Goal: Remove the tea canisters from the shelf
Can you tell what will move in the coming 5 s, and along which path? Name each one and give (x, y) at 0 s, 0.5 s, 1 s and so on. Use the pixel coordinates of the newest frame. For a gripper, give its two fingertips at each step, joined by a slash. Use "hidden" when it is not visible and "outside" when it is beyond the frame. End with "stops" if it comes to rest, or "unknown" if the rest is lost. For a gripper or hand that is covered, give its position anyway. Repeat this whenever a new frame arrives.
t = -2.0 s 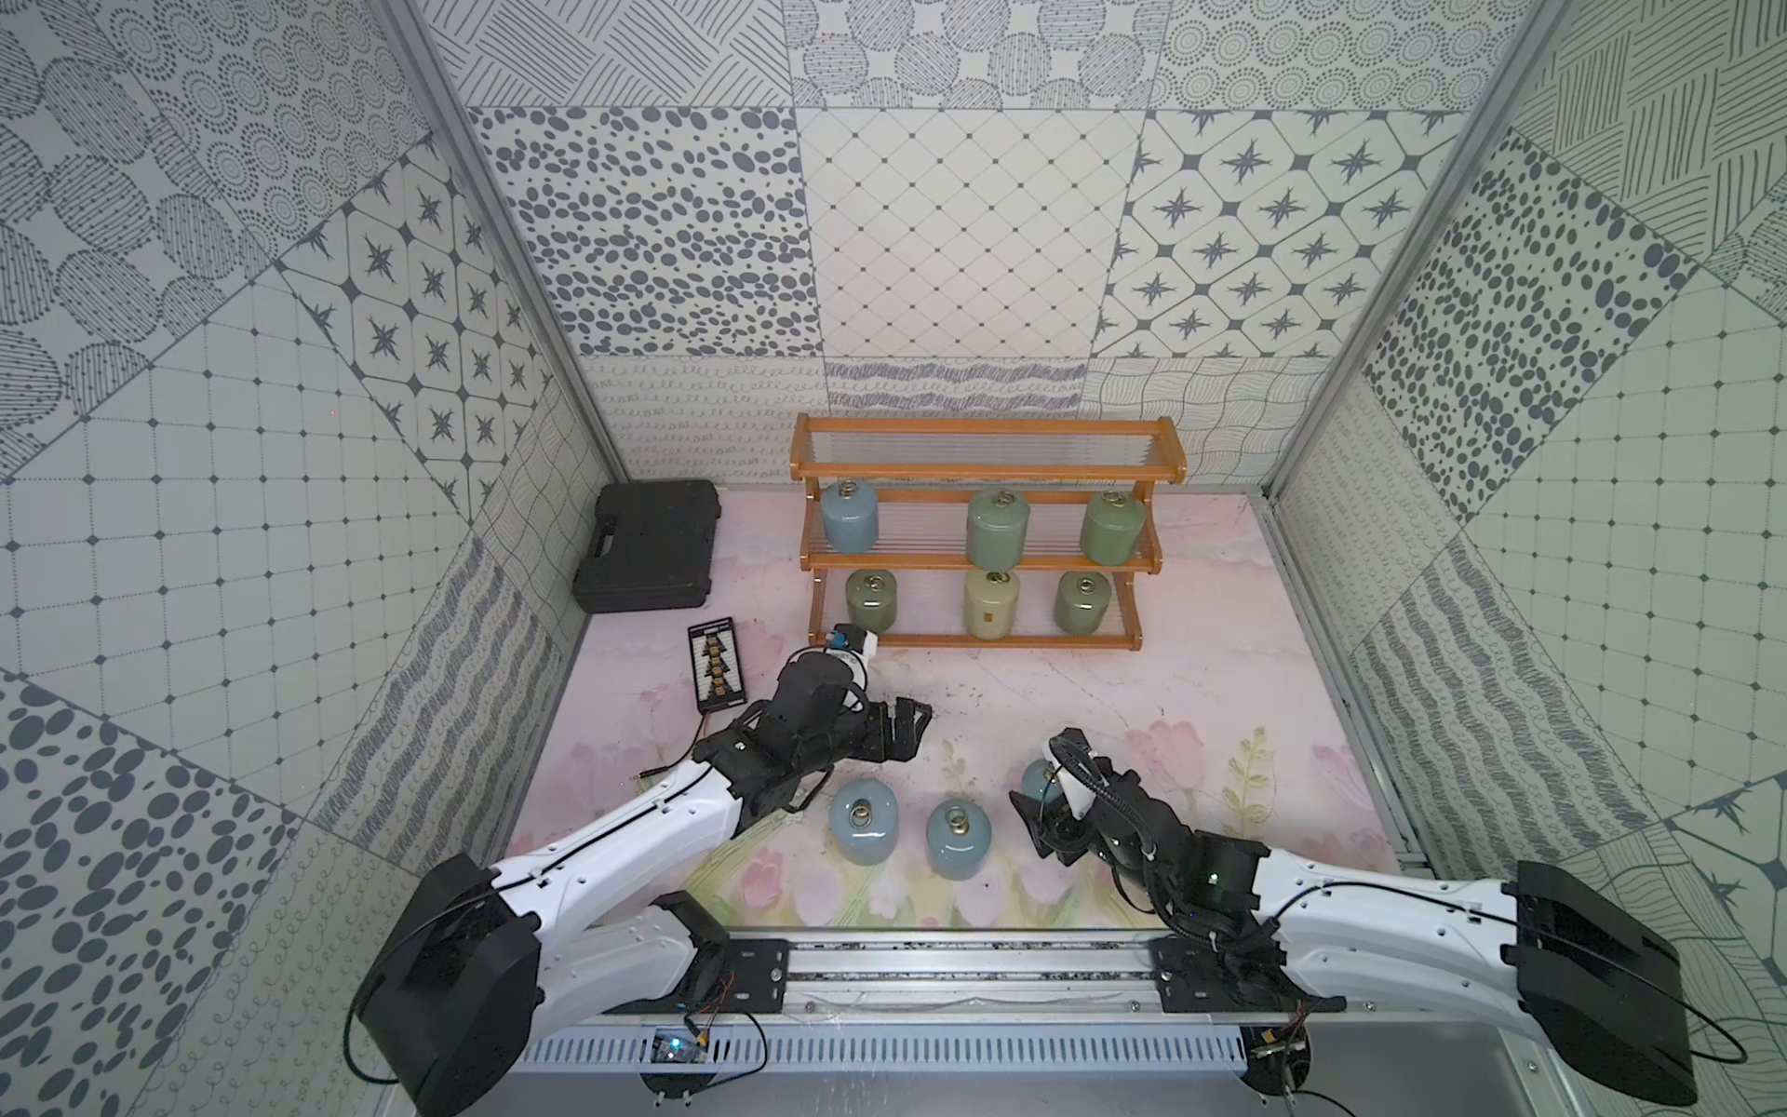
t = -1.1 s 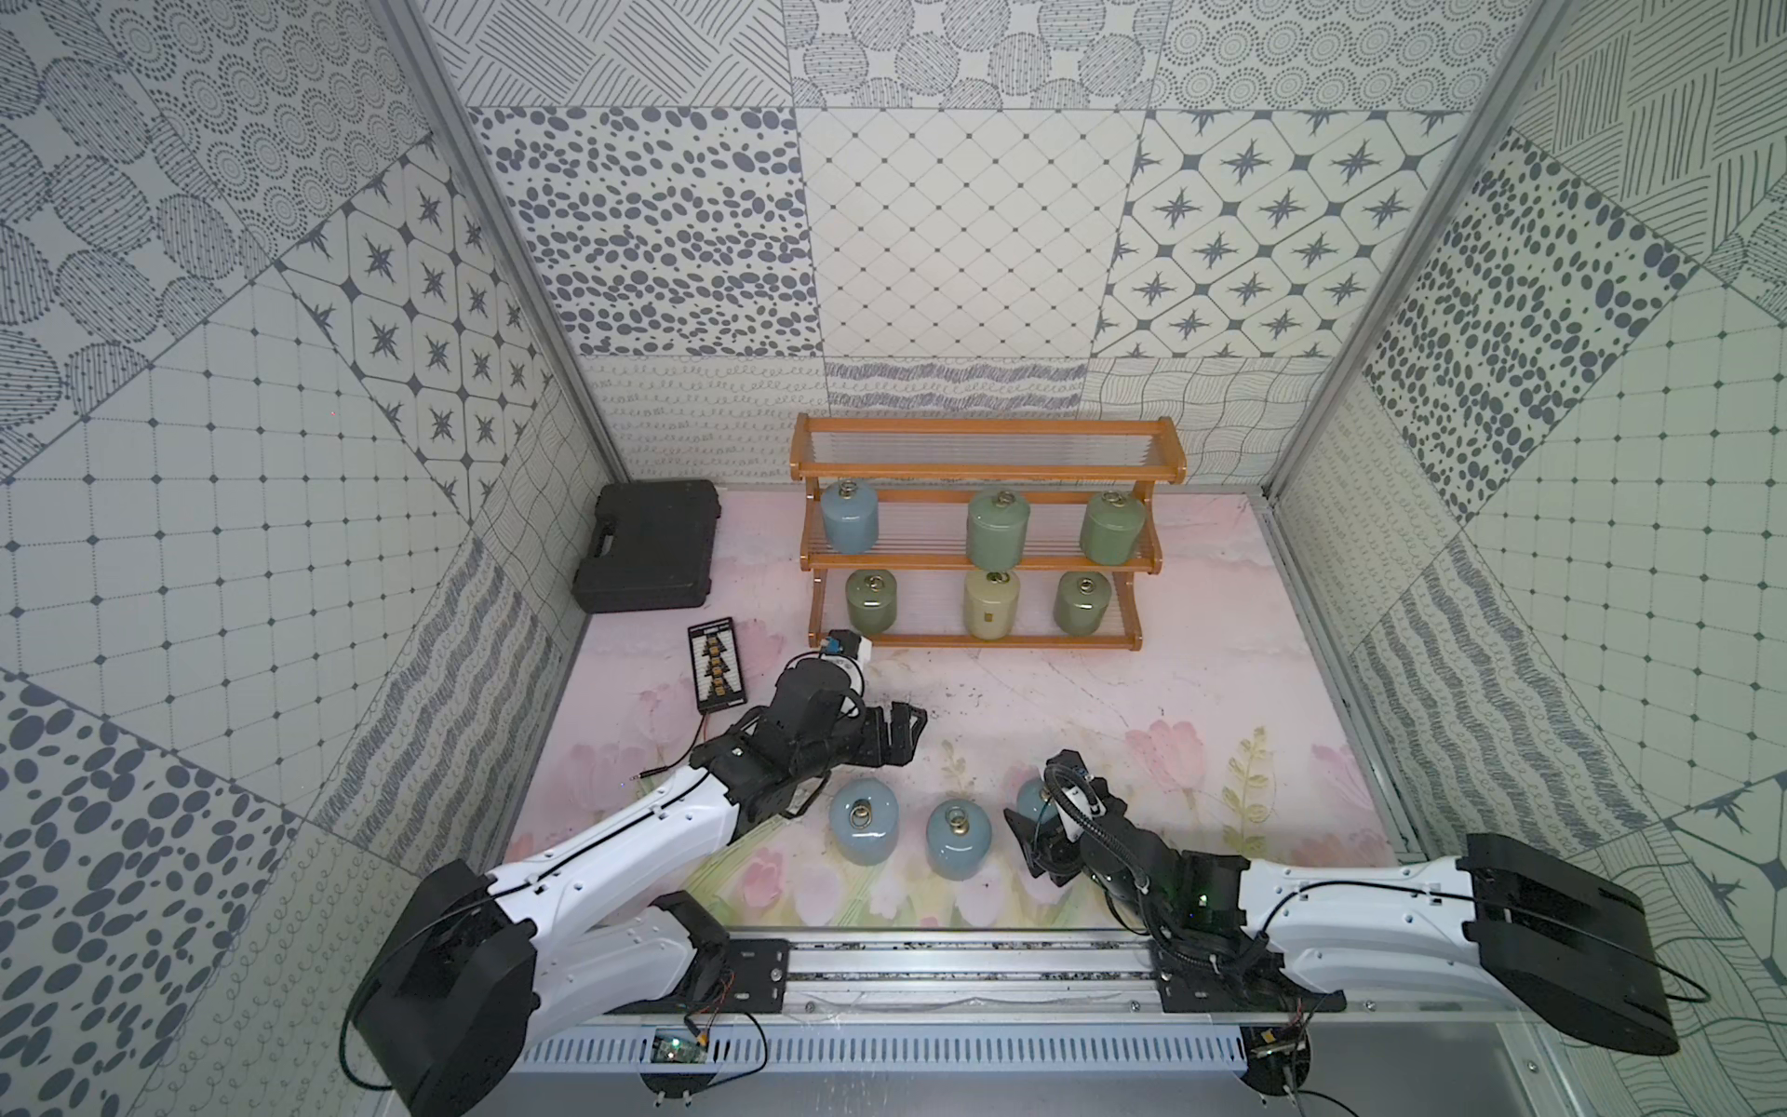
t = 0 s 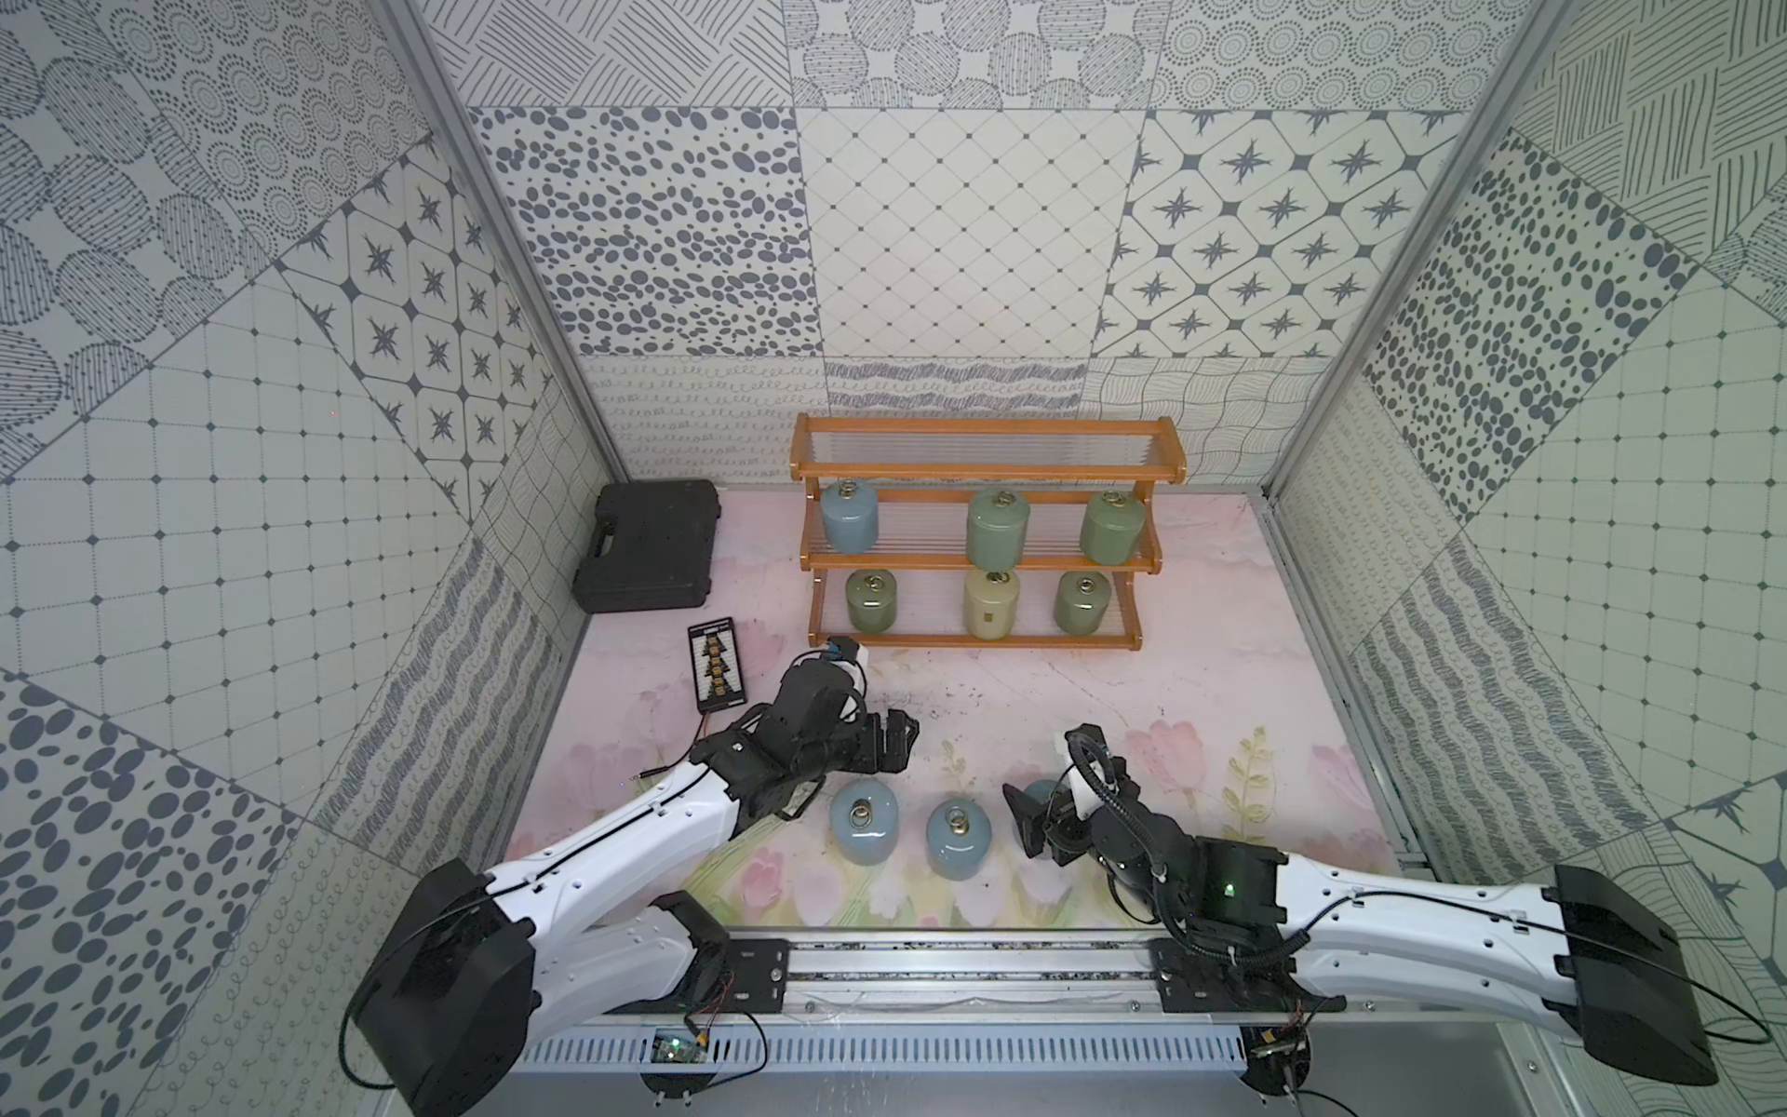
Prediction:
robot's left gripper: (852, 724)/(916, 729) (842, 755)/(902, 759) (852, 779)/(904, 785) (847, 790)/(904, 795) (839, 776)/(906, 783) (849, 749)/(917, 761) (843, 661)/(915, 674) (819, 572)/(891, 583) (817, 524)/(886, 534) (827, 505)/(893, 516) (835, 490)/(896, 501)
robot's right gripper: (1005, 789)/(1067, 756) (1026, 729)/(1078, 717) (1009, 782)/(1054, 767) (1018, 796)/(1059, 783) (1032, 811)/(1072, 800) (1031, 798)/(1076, 788) (1035, 692)/(1097, 683) (1038, 662)/(1104, 650) stops

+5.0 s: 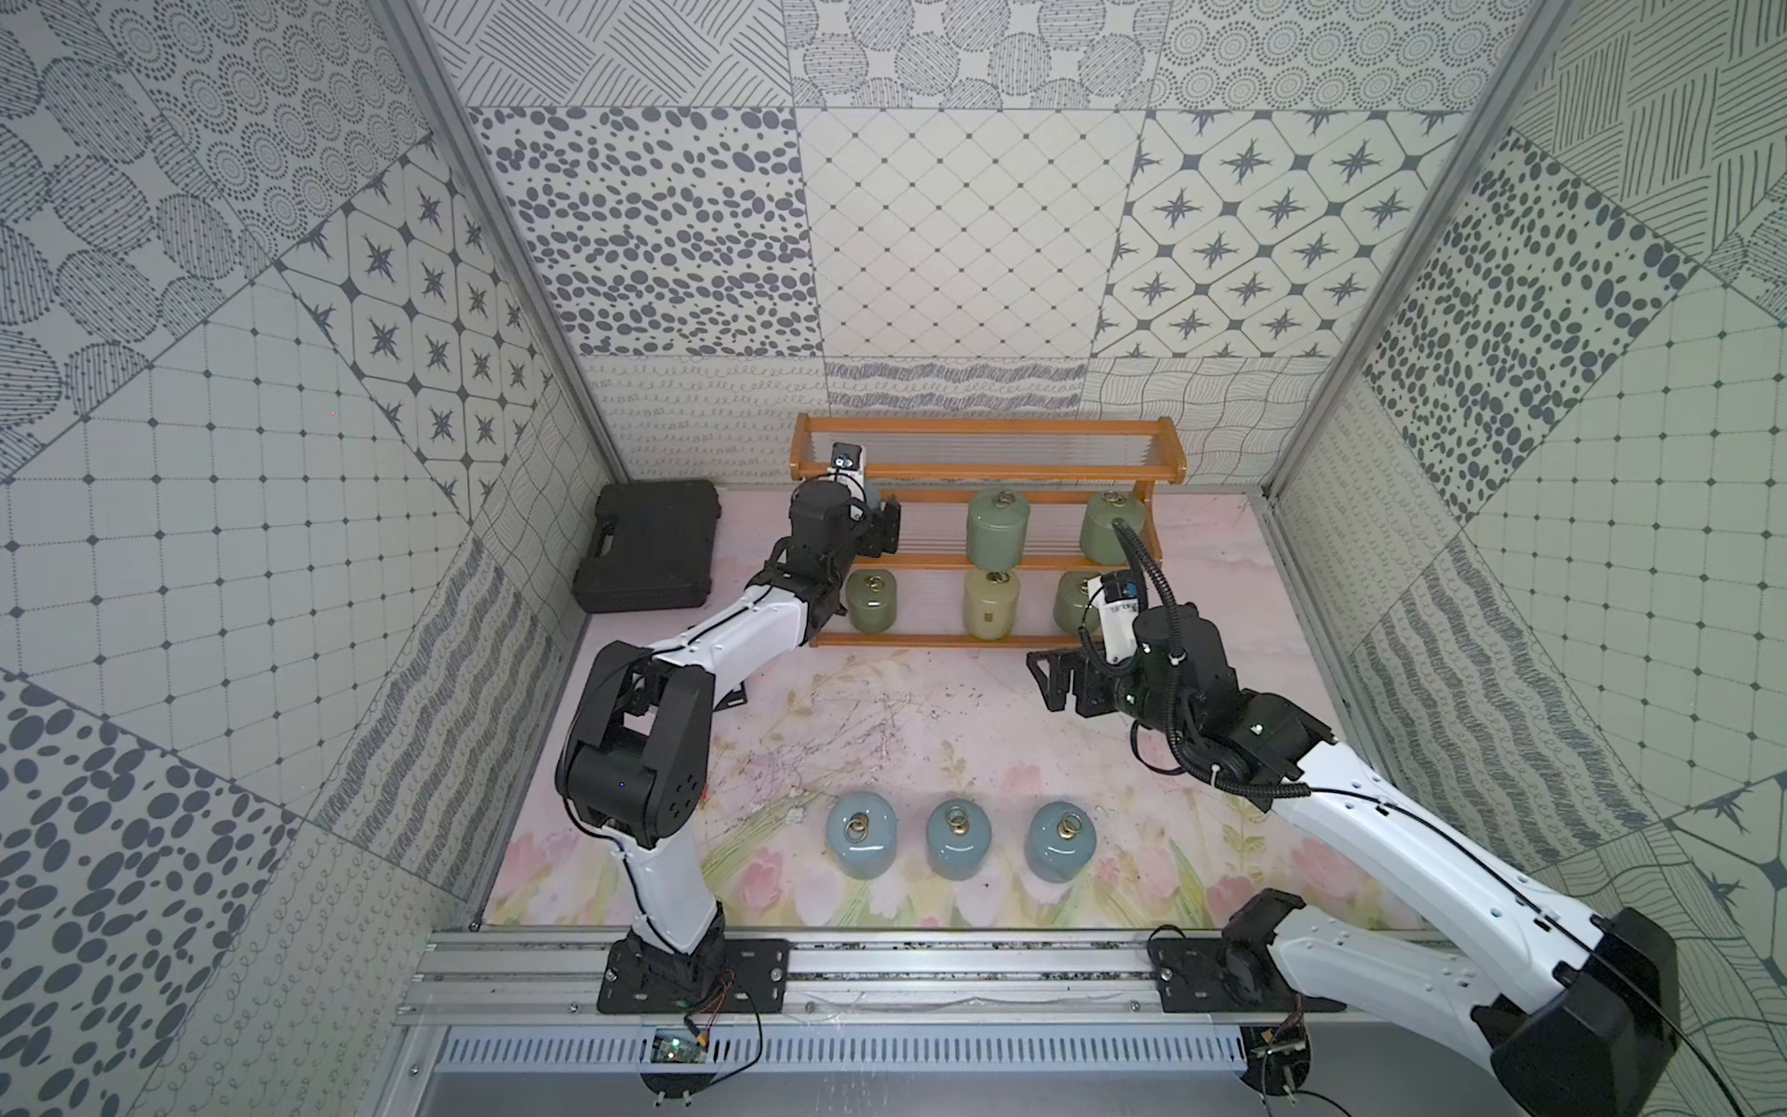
blue tea canister: (849, 517) (849, 521) (846, 545) (833, 614) (822, 676) (812, 718) hidden hidden hidden hidden hidden
robot's left gripper: (835, 490)/(896, 501) (838, 490)/(892, 499) (829, 512)/(883, 524) (812, 587)/(868, 601) (796, 656)/(854, 667) (780, 709)/(837, 712) (778, 715)/(834, 711) stops

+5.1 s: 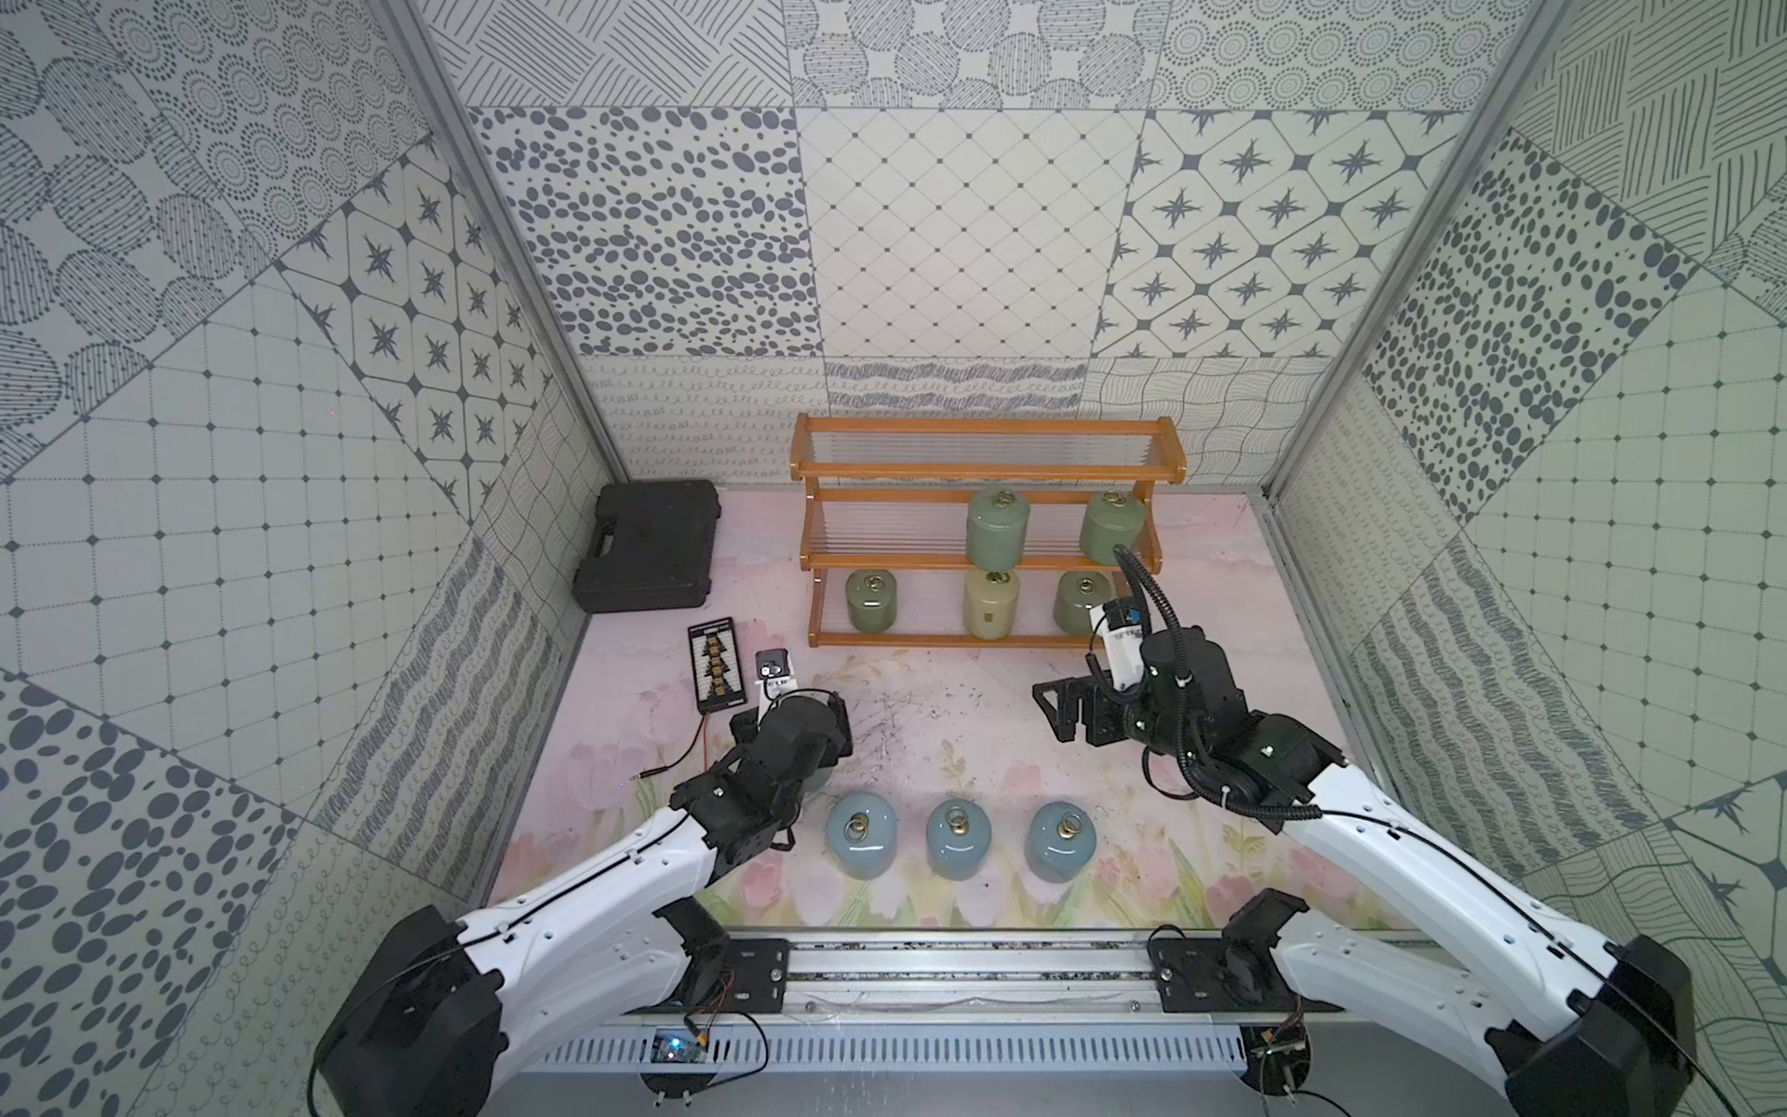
blue tea canister: hidden (801, 757) (801, 758) (798, 776) (784, 808) (775, 816) stops
robot's left gripper: (769, 707)/(835, 698) (777, 695)/(837, 690) (787, 717)/(838, 719) (775, 740)/(824, 742) (754, 779)/(810, 778) (744, 796)/(801, 793) (743, 775)/(816, 769) (756, 701)/(833, 697) (773, 667)/(847, 672) stops
robot's right gripper: (1035, 691)/(1096, 678) (1035, 693)/(1096, 681) (1034, 695)/(1095, 683) (1031, 699)/(1089, 687) (1021, 702)/(1076, 687) (1023, 700)/(1077, 687) (1028, 698)/(1083, 685) (1039, 648)/(1100, 635) (990, 574)/(1053, 554) (973, 547)/(1036, 526) (965, 529)/(1027, 509)

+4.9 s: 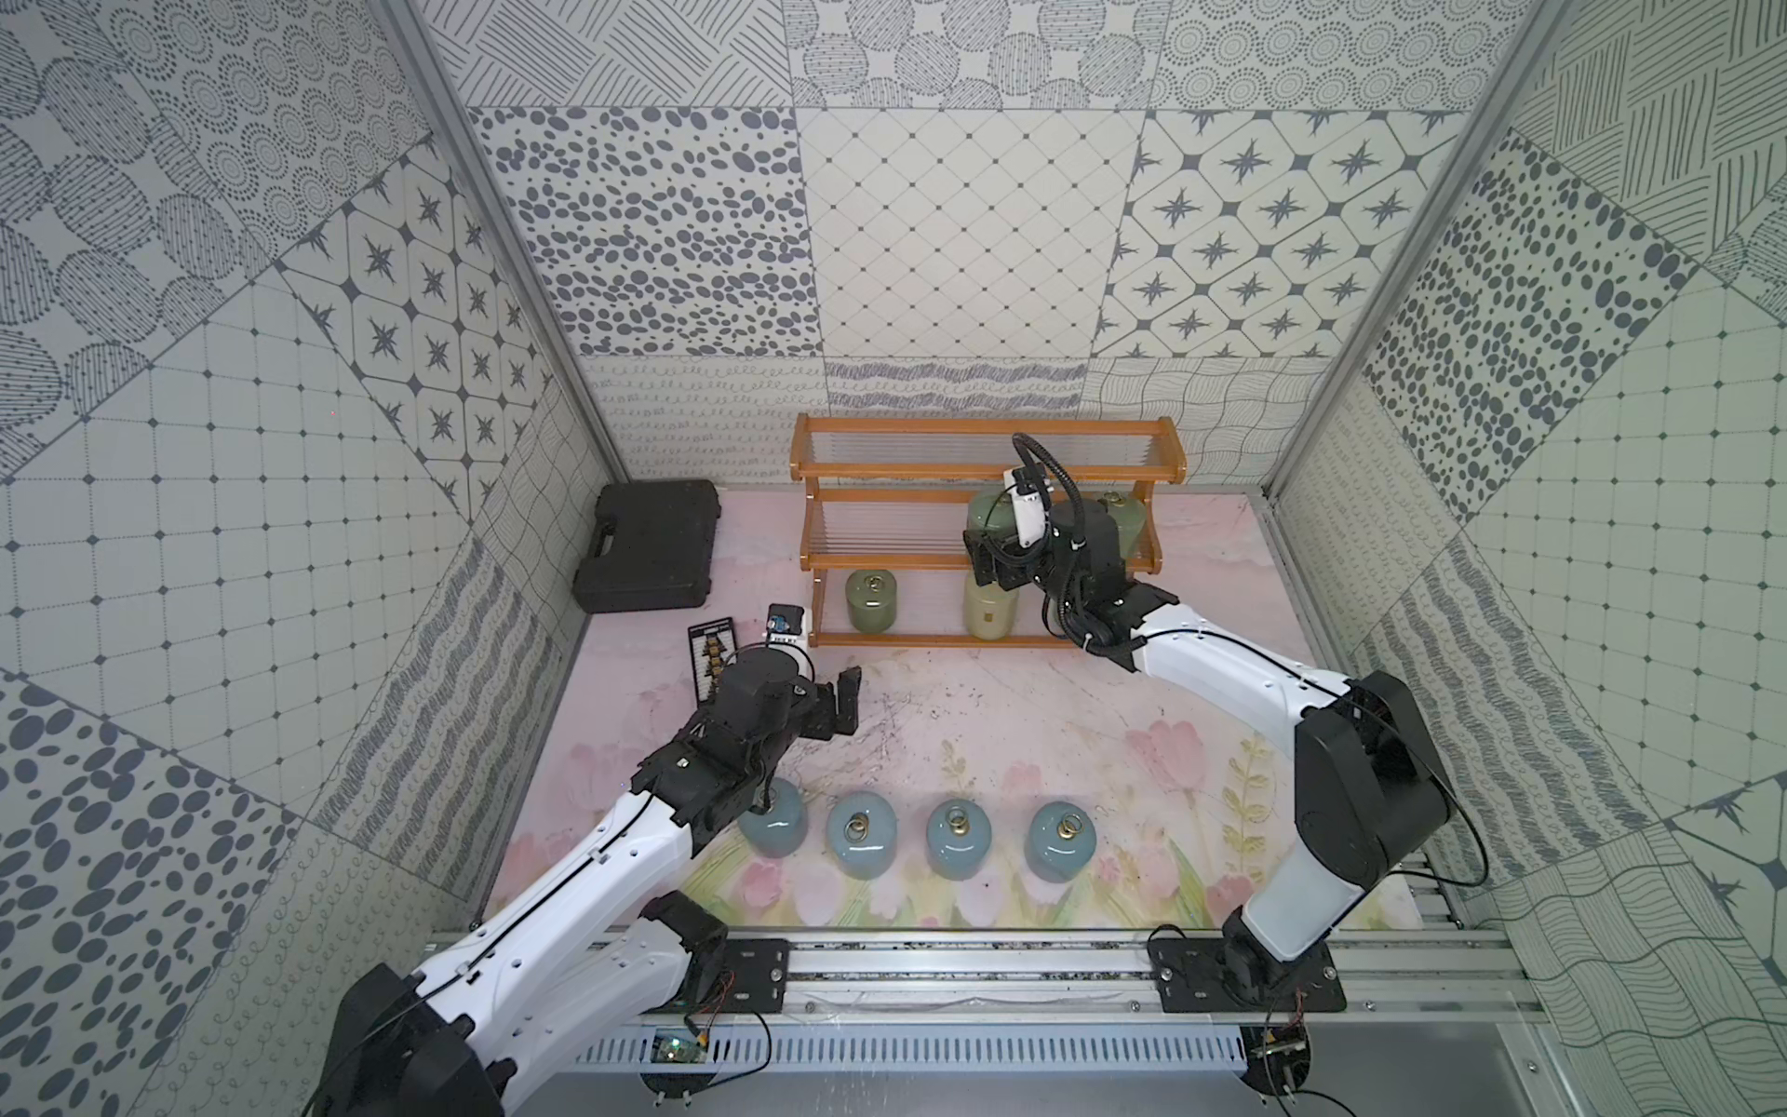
large green tea canister: (997, 528) (997, 528) (1001, 526) (1010, 536) (1041, 588) (1079, 663) (1101, 706) (1107, 718) (1111, 727) (1111, 736) (1109, 745)
robot's right gripper: (966, 533)/(1029, 512) (962, 518)/(1024, 499) (963, 517)/(1015, 500) (969, 531)/(1020, 512) (1006, 582)/(1061, 560) (1043, 661)/(1101, 645) (1066, 698)/(1125, 691) (1077, 707)/(1137, 707) (1080, 709)/(1140, 712) (1080, 707)/(1143, 711) (1074, 692)/(1142, 699)

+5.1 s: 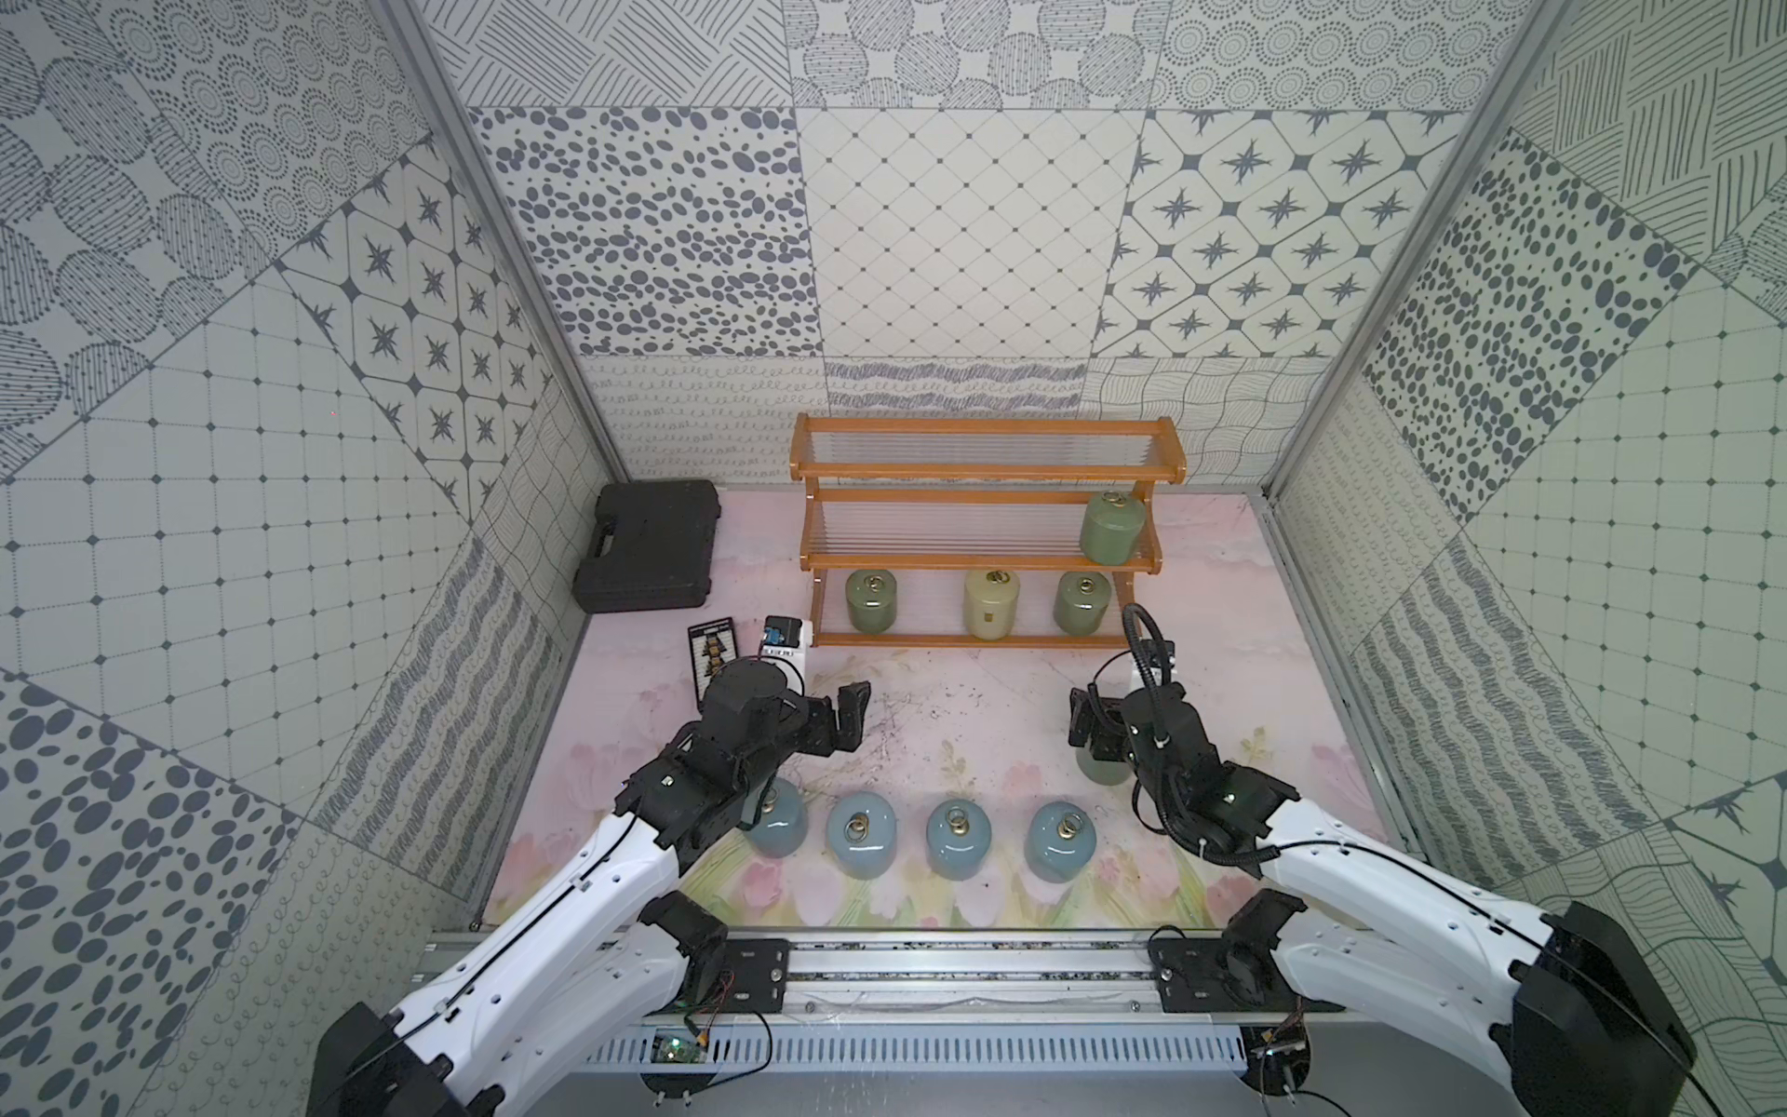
large green tea canister: (1108, 746) (1108, 746) (1108, 746) (1114, 760) (1124, 781) (1134, 790) (1138, 793) (1148, 809) stops
robot's left gripper: (798, 679)/(866, 688) (801, 684)/(869, 693) (806, 684)/(874, 694) (809, 684)/(876, 694) (809, 688)/(876, 700) (810, 688)/(877, 701) (810, 688)/(877, 701) (810, 690)/(877, 703) (810, 691)/(877, 704) (824, 676)/(890, 690) (840, 668)/(904, 682)
robot's right gripper: (1074, 692)/(1143, 698) (1071, 688)/(1139, 689) (1072, 710)/(1129, 706) (1088, 730)/(1146, 728) (1099, 752)/(1162, 753) (1088, 735)/(1155, 735) (1048, 742)/(1111, 737) (1067, 765)/(1134, 764) (1067, 744)/(1135, 746) (1084, 629)/(1156, 632) (1106, 585)/(1179, 588)

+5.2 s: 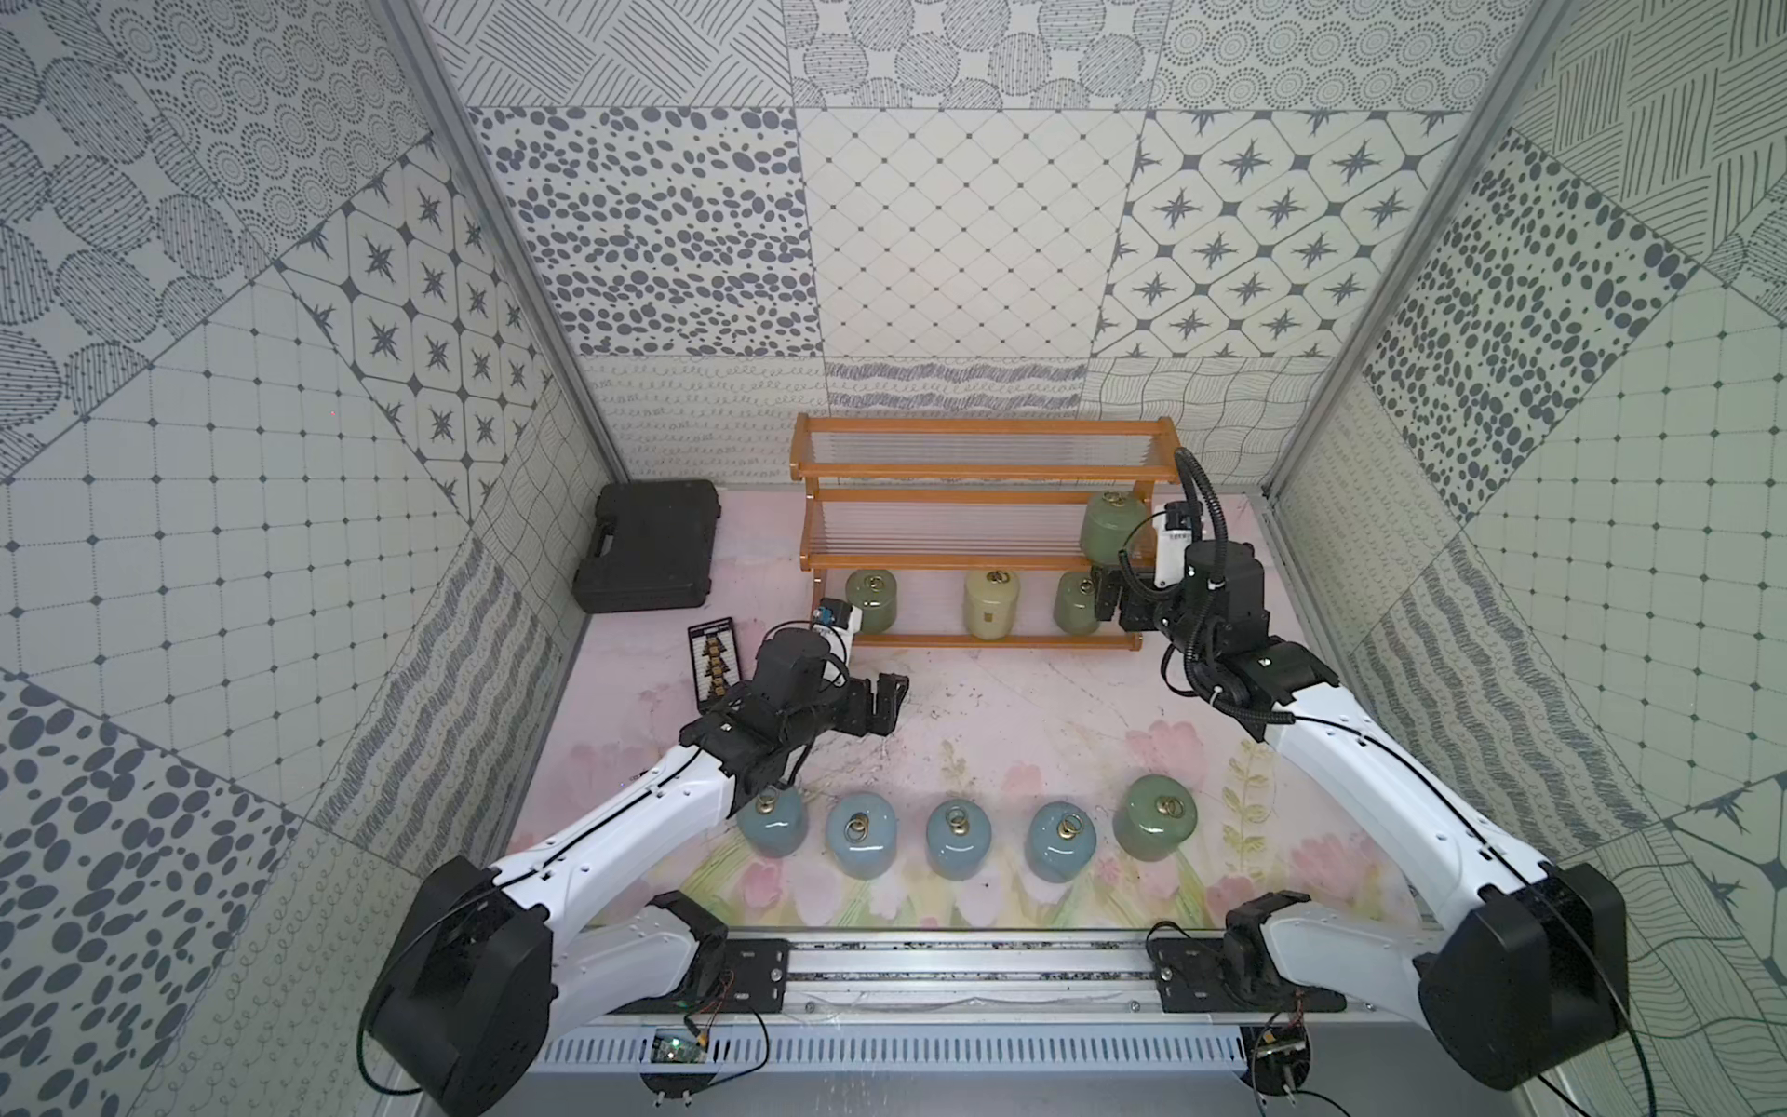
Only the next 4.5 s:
green tea canister: (1111, 528) (1111, 528) (1111, 528) (1111, 528) (1095, 543) (1059, 582) (1013, 649) (986, 690) (968, 713) (960, 721)
robot's right gripper: (1094, 568)/(1165, 568) (1085, 536)/(1153, 535) (1073, 521)/(1139, 515) (1074, 520)/(1127, 513) (1067, 525)/(1118, 515) (1018, 582)/(1066, 563) (972, 659)/(1017, 633) (950, 703)/(990, 675) (933, 731)/(970, 700) (923, 732)/(960, 701)

